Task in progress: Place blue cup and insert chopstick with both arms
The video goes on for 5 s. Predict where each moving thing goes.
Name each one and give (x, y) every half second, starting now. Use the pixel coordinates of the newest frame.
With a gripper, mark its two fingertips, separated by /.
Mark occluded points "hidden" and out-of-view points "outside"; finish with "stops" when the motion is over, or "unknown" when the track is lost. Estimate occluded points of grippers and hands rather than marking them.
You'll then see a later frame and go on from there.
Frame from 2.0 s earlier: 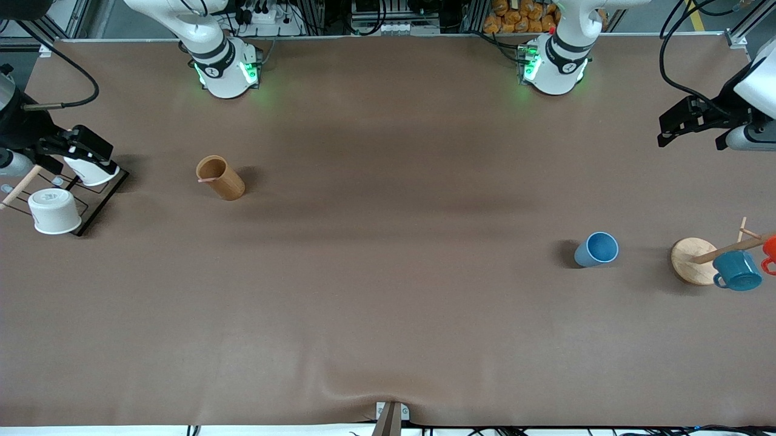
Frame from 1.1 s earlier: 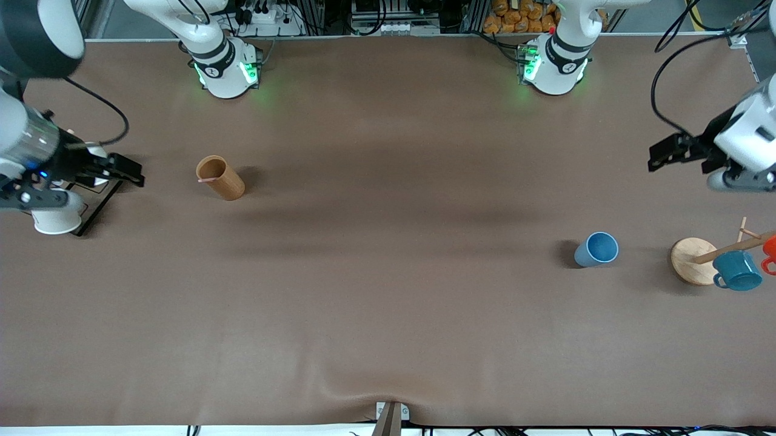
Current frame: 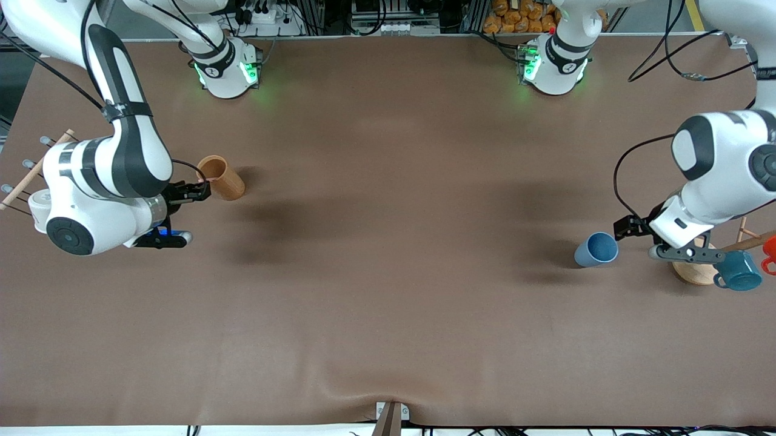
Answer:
blue cup: (597, 249) (597, 249) (597, 249) (587, 247) (539, 231) (478, 209) (428, 196) (404, 195) (394, 194) stops
pink chopstick: (216, 182) (216, 182) (218, 181) (218, 176) (201, 159) (187, 164) (200, 175) (225, 186) (256, 197) (276, 196) (312, 198)
robot's left gripper: (618, 238)/(654, 241) (608, 248)/(636, 251) (606, 251)/(621, 253) (605, 252)/(607, 252) (555, 233)/(557, 233) (487, 209)/(489, 209) (436, 192)/(437, 192) (417, 192)/(418, 192) (404, 189)/(409, 188) (394, 199)/(421, 192) (418, 206)/(454, 193)
robot's right gripper: (184, 184)/(208, 184) (192, 181)/(206, 182) (197, 181)/(202, 181) (197, 177)/(200, 177) (171, 155)/(175, 155) (146, 153)/(150, 153) (163, 163)/(167, 164) (192, 177)/(195, 179) (220, 191)/(223, 193) (242, 191)/(244, 193) (282, 193)/(284, 195)

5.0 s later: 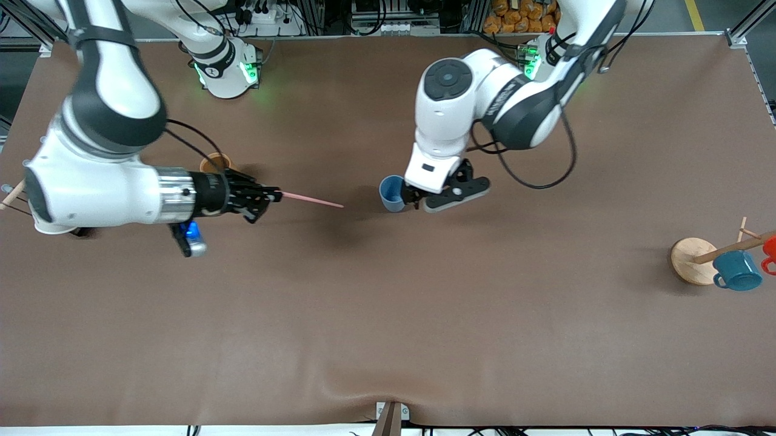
pink chopstick: (309, 199) (360, 188) (377, 183) (379, 187) stops
robot's left gripper: (416, 205)/(452, 193) (478, 218)/(518, 206) (546, 223)/(587, 210) (585, 208)/(631, 199) (622, 196)/(672, 192) (654, 174)/(705, 171) (656, 153)/(708, 151) (662, 147)/(713, 144) stops
robot's right gripper: (279, 193)/(281, 195) (333, 180)/(335, 183) (353, 174)/(355, 177) (355, 163)/(368, 182) (275, 160)/(298, 191) (186, 172)/(215, 194) (112, 184)/(150, 189) (51, 167)/(94, 166) (51, 149)/(94, 146) (39, 156)/(84, 154) (38, 158)/(84, 155)

